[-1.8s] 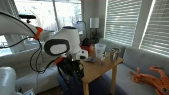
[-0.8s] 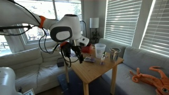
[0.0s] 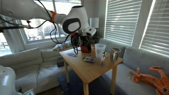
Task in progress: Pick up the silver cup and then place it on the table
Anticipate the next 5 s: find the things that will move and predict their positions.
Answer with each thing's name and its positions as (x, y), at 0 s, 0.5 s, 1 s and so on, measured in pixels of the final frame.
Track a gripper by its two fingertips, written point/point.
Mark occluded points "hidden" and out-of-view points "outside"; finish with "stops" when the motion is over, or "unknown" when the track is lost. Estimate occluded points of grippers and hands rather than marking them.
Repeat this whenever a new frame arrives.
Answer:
gripper: (90, 52)/(87, 46) (90, 52)/(87, 46) (99, 45)/(96, 39) (109, 41)/(104, 34) (125, 44)/(116, 36) (127, 49)/(117, 43) (129, 48)/(119, 43) (128, 51)/(118, 46) (130, 51)/(120, 48) (127, 53)/(119, 50) (124, 55)/(120, 53)

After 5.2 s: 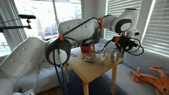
silver cup: (115, 55) (116, 52) (112, 40) (111, 37) (108, 39) (107, 41) (106, 40) (106, 38) (110, 40) (111, 44) (112, 50)
gripper: (123, 54)/(120, 53) (121, 50)/(121, 50) (115, 32)/(115, 33) (113, 31)/(112, 31) (109, 31)/(109, 32) (108, 34)/(108, 34) (108, 34)/(108, 34) (108, 32)/(107, 32) (112, 35)/(111, 35) (114, 38)/(114, 38) (117, 46)/(116, 46)

